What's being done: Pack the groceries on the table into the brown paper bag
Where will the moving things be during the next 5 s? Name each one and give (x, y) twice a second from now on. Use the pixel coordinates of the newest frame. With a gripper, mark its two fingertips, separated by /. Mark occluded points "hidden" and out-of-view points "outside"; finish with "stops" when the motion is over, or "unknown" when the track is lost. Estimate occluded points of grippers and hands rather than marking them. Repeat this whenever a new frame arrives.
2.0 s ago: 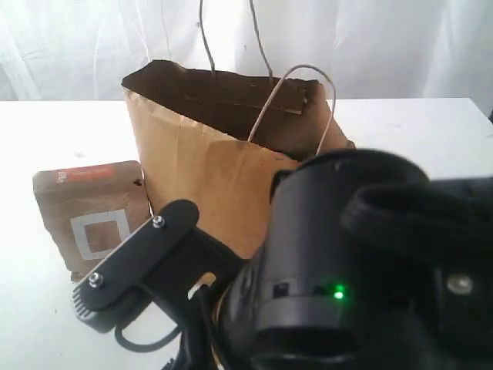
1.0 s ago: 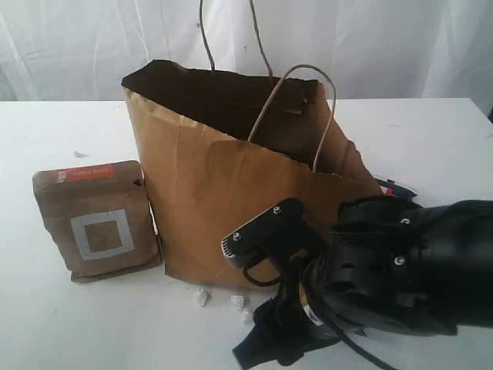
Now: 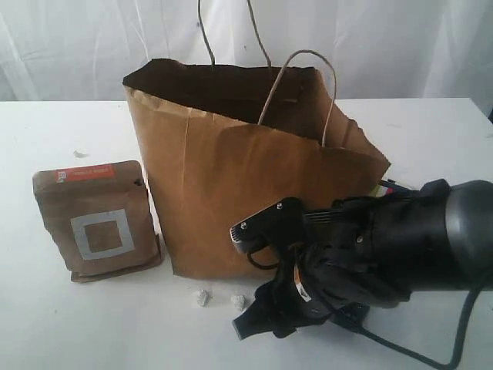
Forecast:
robot's right gripper: (268, 317)/(302, 297) (261, 319)/(289, 303) (275, 320)/(287, 313) (223, 225)/(235, 218) (236, 59)/(248, 55) (227, 88)/(270, 72) (174, 41)/(233, 17) (142, 267)/(204, 213) (241, 367)/(294, 337) (231, 367)/(274, 337) (226, 338)/(262, 312)

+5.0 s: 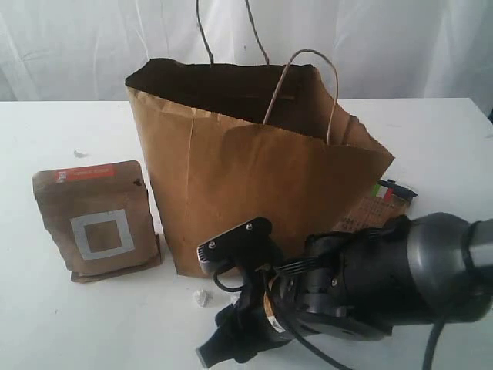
robot's right gripper: (226, 338)/(262, 312) (237, 324)/(251, 314) (234, 328)/(244, 321) (186, 259)/(198, 251) (224, 86)/(234, 81) (236, 86)/(245, 82) (219, 84)/(262, 66) (134, 91)/(190, 57) outside/(159, 355) outside (226, 332)/(257, 318)

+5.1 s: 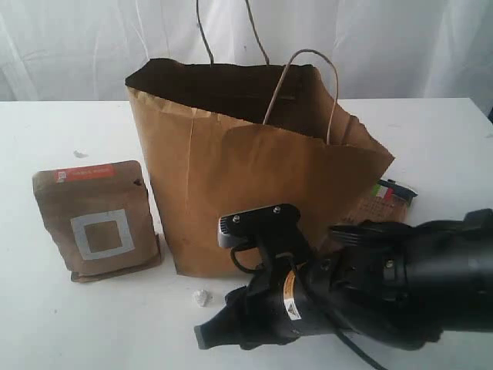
robot's right gripper: (226, 325)/(257, 311) (225, 321)/(253, 307) (228, 307)/(245, 298) (233, 317)/(243, 310) (182, 255)/(191, 245) (254, 59)/(263, 54) (217, 85)/(263, 64) (153, 183)/(214, 136) (160, 368)/(216, 333) (173, 320)/(215, 309) (181, 314)/(219, 303)

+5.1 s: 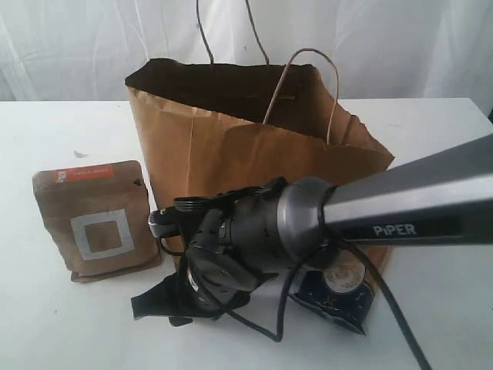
robot's right gripper: (179, 313)/(216, 302) (195, 307)/(208, 302) (106, 285)/(119, 275) (205, 88)/(217, 83) (216, 105)/(239, 95) (205, 27)/(254, 15) (416, 5)/(476, 7) (460, 200)/outside (324, 166)/(366, 131) (315, 142)/(326, 135) (387, 200)/(387, 200)

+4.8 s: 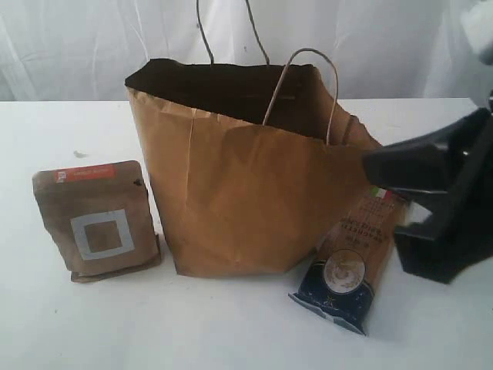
robot's right gripper: (366, 165)/(367, 165) (340, 225)/(340, 225) (389, 300)/(389, 300) (468, 288)/(468, 288) outside outside outside outside stops

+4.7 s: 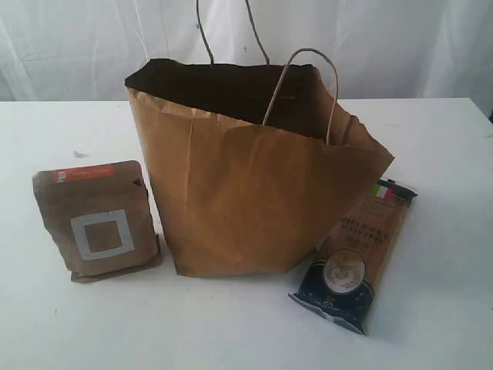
brown pouch with white square: (97, 220) (97, 220) (97, 220) (97, 220) (97, 220) (92, 213) (66, 174) (40, 136) (82, 29) (168, 13) (226, 32)
robot's left gripper: outside outside outside/(62, 197) (57, 149)/(90, 209) (72, 171)/(101, 226) (79, 189)/(108, 242) (65, 208)/(81, 234) outside/(21, 149) outside outside (185, 12)/(211, 36)

